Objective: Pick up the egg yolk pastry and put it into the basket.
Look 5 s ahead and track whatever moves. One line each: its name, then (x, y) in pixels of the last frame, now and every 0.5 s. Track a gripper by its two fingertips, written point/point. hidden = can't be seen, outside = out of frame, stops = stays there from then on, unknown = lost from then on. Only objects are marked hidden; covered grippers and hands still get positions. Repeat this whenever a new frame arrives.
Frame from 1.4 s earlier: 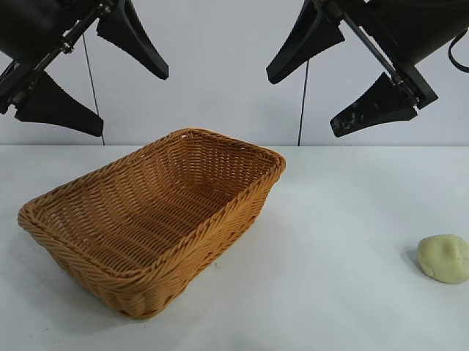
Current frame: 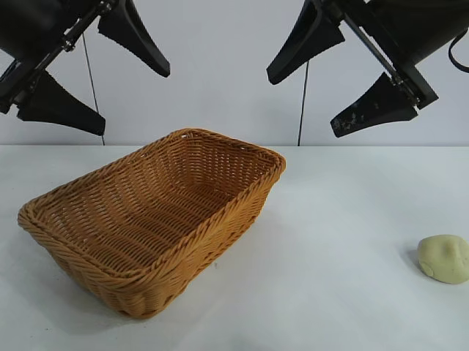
wicker basket: (152, 218) (152, 218) (152, 218) (152, 218) (152, 218) (160, 219) (177, 202) (196, 190) (207, 199) (210, 212) (213, 222)
left gripper: (168, 75)/(103, 134) (134, 103)/(69, 150) (100, 131)/(35, 166) (67, 158)/(1, 182) (94, 210)/(24, 254) (99, 252)/(56, 290) (87, 231)/(74, 247) (97, 199)/(78, 205) (107, 199)/(85, 199) (116, 210)/(93, 210) (119, 208)/(90, 209)

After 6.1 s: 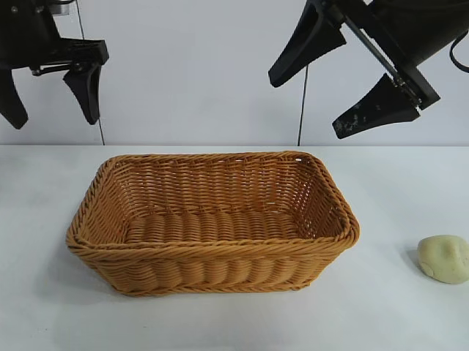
pale yellow egg yolk pastry: (444, 259) (444, 259) (444, 259) (444, 259) (444, 259) (444, 259) (444, 259) (444, 259) (443, 239) (441, 188) (438, 137)
left gripper: (93, 124)/(19, 128) (13, 133)/(1, 137) outside outside outside outside outside outside outside outside outside
right gripper: (273, 84)/(336, 135) (273, 85)/(337, 135) (273, 86)/(338, 136) (286, 95)/(352, 137) (298, 105)/(367, 138) (351, 133)/(409, 154) (431, 175)/(468, 179) (415, 226)/(468, 229) (408, 238)/(467, 239) (414, 192)/(461, 186) (419, 146)/(455, 134)

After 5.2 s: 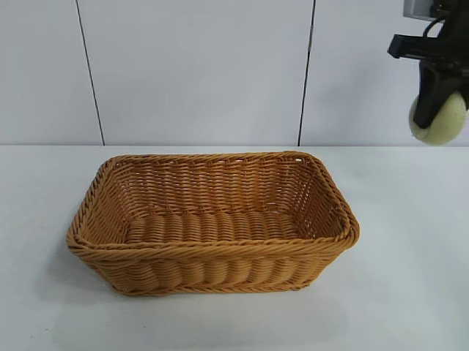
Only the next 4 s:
pale yellow egg yolk pastry: (437, 117) (305, 130) (217, 175) (218, 231) stops
right gripper: (421, 127)/(453, 113) (289, 142)/(321, 125) (197, 186)/(235, 170) (195, 217)/(257, 205) (242, 151)/(309, 140) (304, 113)/(374, 107) (380, 103)/(451, 103) (443, 138)/(468, 138) outside

